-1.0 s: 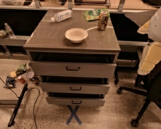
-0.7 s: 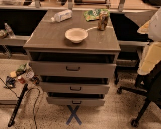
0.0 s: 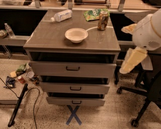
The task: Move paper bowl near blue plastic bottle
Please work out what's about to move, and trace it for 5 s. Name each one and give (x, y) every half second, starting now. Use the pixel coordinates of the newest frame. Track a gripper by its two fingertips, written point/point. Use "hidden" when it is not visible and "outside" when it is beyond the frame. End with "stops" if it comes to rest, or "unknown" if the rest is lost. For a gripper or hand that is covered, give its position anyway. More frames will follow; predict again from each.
white paper bowl: (76, 35) (76, 35) (76, 35) (76, 35) (76, 35) (76, 35) (76, 35) (75, 34) (70, 30) (63, 26) (59, 17)
robot gripper with yellow fingers: (122, 30)/(121, 72) (103, 23)/(103, 65) (92, 13)/(93, 55) (86, 7)/(89, 48) (82, 6)/(88, 45) (81, 9)/(88, 45) (80, 15)/(88, 46) (79, 26)/(83, 41) (76, 34)/(77, 38) (68, 27)/(69, 32) (65, 19)/(66, 23)

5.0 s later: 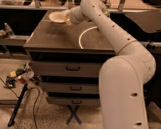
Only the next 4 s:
white paper bowl: (59, 17) (62, 18) (66, 20) (67, 21) (67, 21) (67, 21) (67, 21) (68, 22) (70, 23)
robot gripper with yellow fingers: (65, 19)/(66, 23) (66, 18)/(68, 22) (70, 19)/(71, 24) (68, 13)/(73, 28) (66, 6)/(74, 29) (67, 8)/(74, 29) (67, 10)/(74, 29) (72, 11)/(76, 23) (84, 0)/(89, 13)

